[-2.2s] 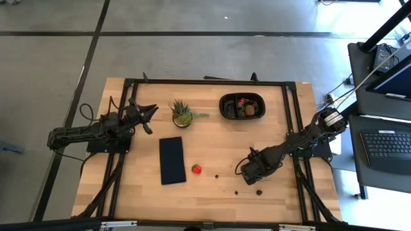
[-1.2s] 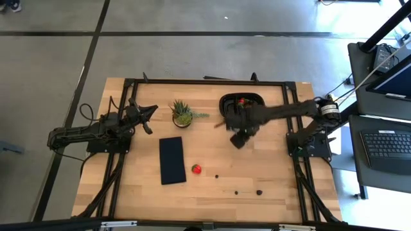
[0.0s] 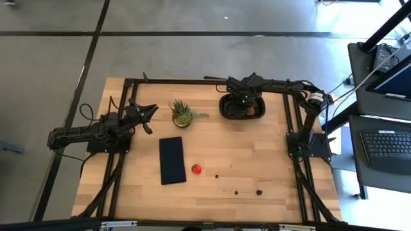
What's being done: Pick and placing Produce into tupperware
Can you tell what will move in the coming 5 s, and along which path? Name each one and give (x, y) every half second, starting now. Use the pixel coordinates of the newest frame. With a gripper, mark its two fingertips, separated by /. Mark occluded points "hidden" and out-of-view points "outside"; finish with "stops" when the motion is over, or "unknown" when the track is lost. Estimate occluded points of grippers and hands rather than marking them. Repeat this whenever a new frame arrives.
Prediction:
robot's right gripper: (242, 111)/(245, 108) (240, 112)/(247, 106) (240, 112)/(249, 103) (252, 140)/(261, 130) (256, 166)/(266, 156) (253, 184)/(261, 174) (256, 195)/(263, 183) (257, 197)/(263, 185) (259, 193)/(263, 186) (260, 190)/(263, 186) (248, 174)/(251, 171)

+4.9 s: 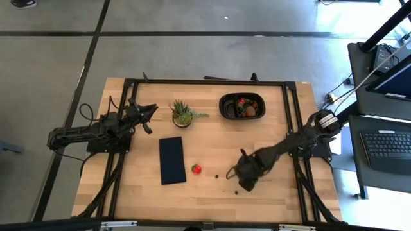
robot's right gripper: (252, 179)/(254, 176) (238, 144)/(241, 141) (235, 109)/(237, 106) (240, 107)/(243, 105) (237, 107)/(242, 103) (230, 108)/(236, 103) (228, 148)/(230, 138) (232, 177)/(234, 166) (233, 198)/(235, 187) stops

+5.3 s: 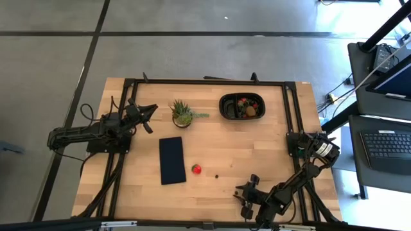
robot's right gripper: (234, 195)/(236, 188) (235, 192)/(236, 189) (233, 178)/(234, 176) (240, 130)/(242, 129) (246, 105)/(248, 104) (242, 106)/(244, 105) (242, 106)/(245, 105) (241, 107)/(247, 104) (237, 103)/(247, 98) (231, 121)/(238, 112) (215, 165)/(218, 150)

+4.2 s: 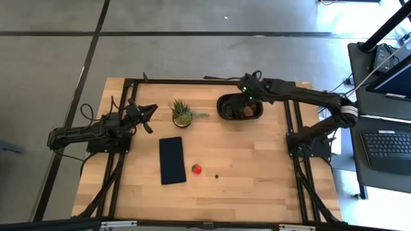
robot's right gripper: (235, 100)/(245, 95) (224, 140)/(229, 129) (212, 174)/(214, 160) (213, 183)/(216, 170) (215, 182)/(218, 170) (215, 183)/(218, 172) (215, 181)/(217, 175) (216, 178)/(217, 176) (216, 169)/(217, 167) (233, 127)/(234, 126) (245, 103)/(247, 102)

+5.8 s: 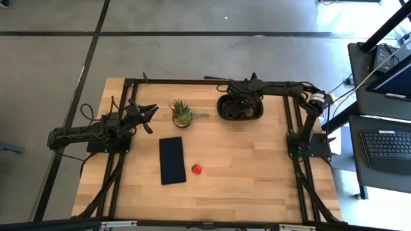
robot's left gripper: (157, 105)/(158, 107) (156, 104)/(158, 107) (159, 121)/(159, 126) (165, 128)/(163, 139) (176, 141)/(171, 152) (184, 142)/(181, 152) (188, 139)/(186, 149) (193, 153)/(190, 163) (203, 159)/(201, 169) (203, 160)/(201, 170) (204, 152)/(202, 166)
robot's right gripper: (241, 109)/(245, 106) (238, 105)/(248, 100) (238, 110)/(248, 103) (247, 112)/(257, 105) (257, 104)/(269, 96) (251, 109)/(260, 98) (248, 132)/(249, 119) (249, 134)/(250, 121) stops

